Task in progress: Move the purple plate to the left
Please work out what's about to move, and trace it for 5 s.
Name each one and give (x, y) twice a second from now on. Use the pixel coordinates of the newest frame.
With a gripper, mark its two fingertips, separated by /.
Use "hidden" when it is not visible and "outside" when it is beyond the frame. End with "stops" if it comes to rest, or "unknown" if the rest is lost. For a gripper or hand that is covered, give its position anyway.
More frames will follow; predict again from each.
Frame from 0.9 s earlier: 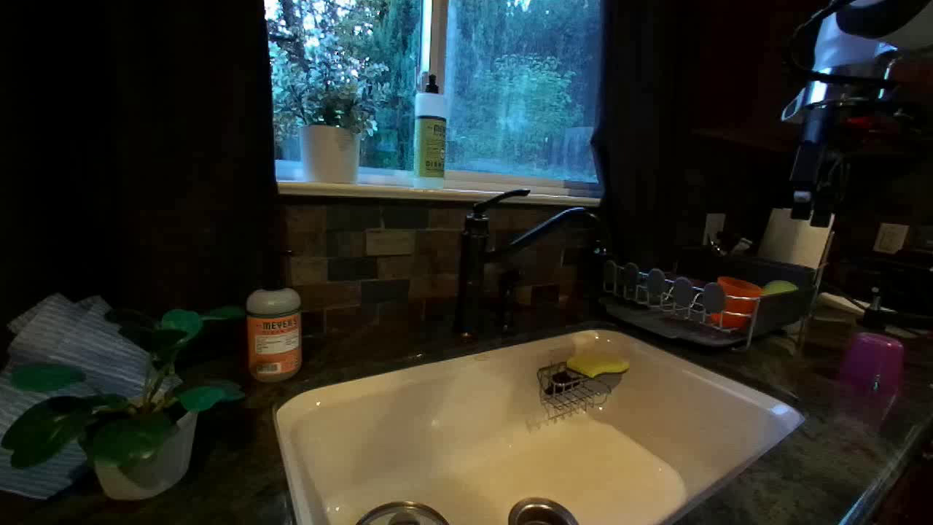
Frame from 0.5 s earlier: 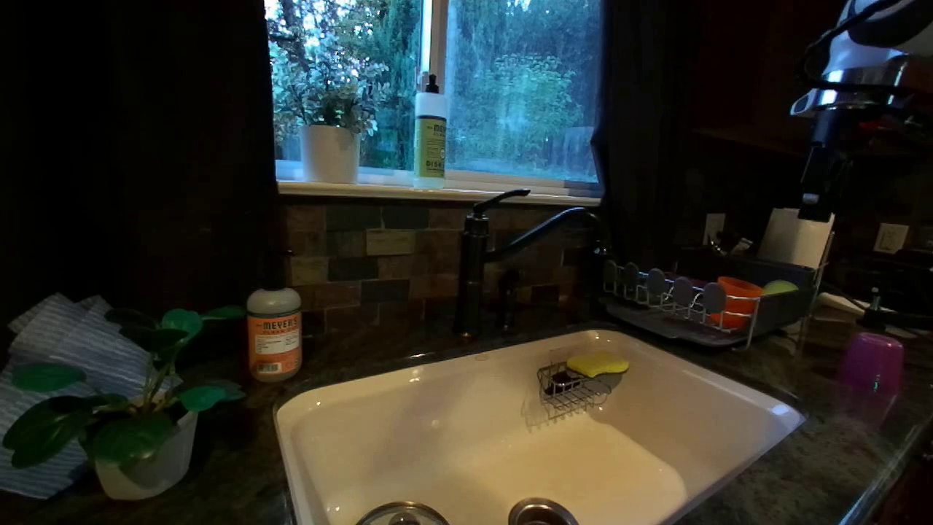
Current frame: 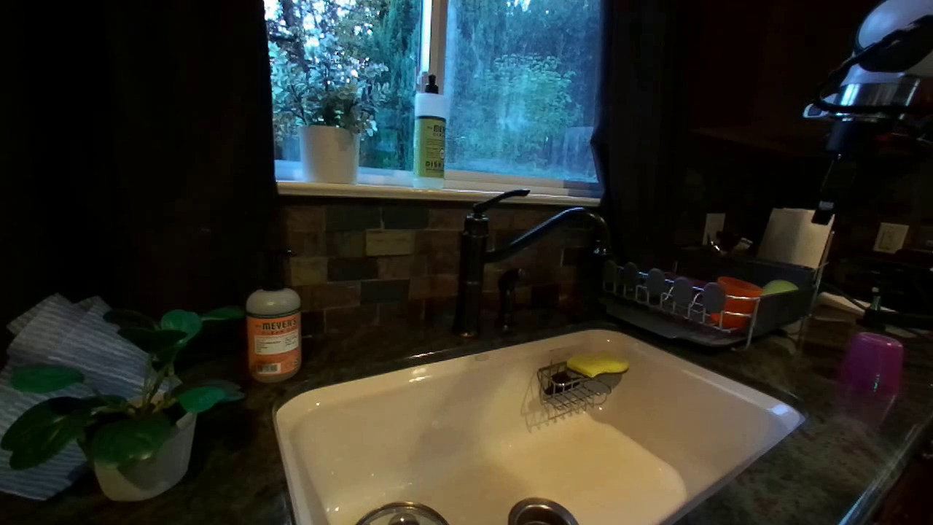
purple plate: (691, 287) (691, 287) (691, 287) (691, 287) (691, 287) (691, 287) (691, 287) (695, 265) (677, 200) (602, 150) (554, 135)
gripper: (823, 221)/(820, 226) (816, 218)/(814, 225) (796, 232)/(798, 243) (779, 243)/(777, 252) (740, 252)/(741, 265) (713, 277)/(714, 287) (701, 290)/(701, 292) (701, 266)/(702, 267) (707, 203)/(708, 204) (636, 132)/(637, 133) (595, 136)/(597, 137)

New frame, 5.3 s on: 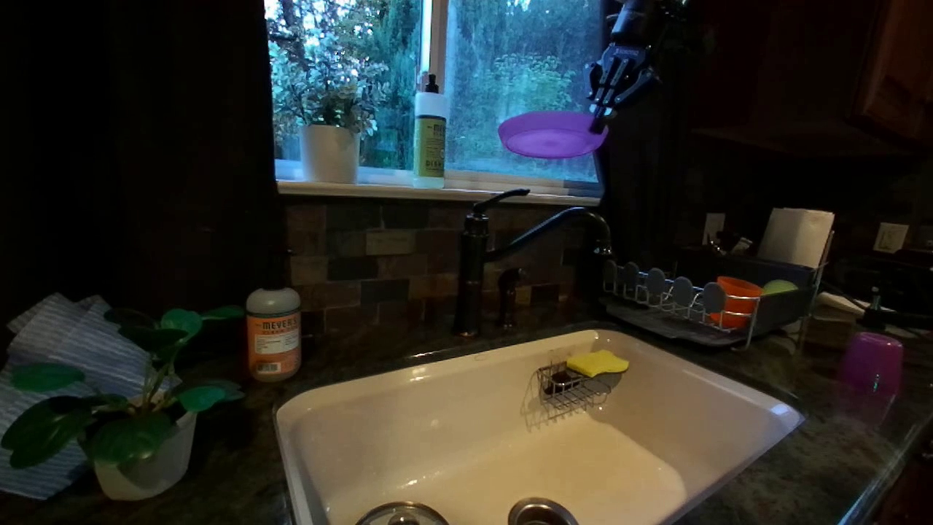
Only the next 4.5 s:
purple plate: (553, 134) (462, 103) (379, 93) (319, 87) (121, 88) (64, 109) (15, 146) hidden hidden hidden
gripper: (592, 134)/(594, 134) (503, 100)/(505, 101) (440, 96)/(443, 97) (396, 94)/(399, 95) (245, 115)/(250, 117) (224, 126)/(230, 128) (70, 201)/(81, 204) outside outside outside

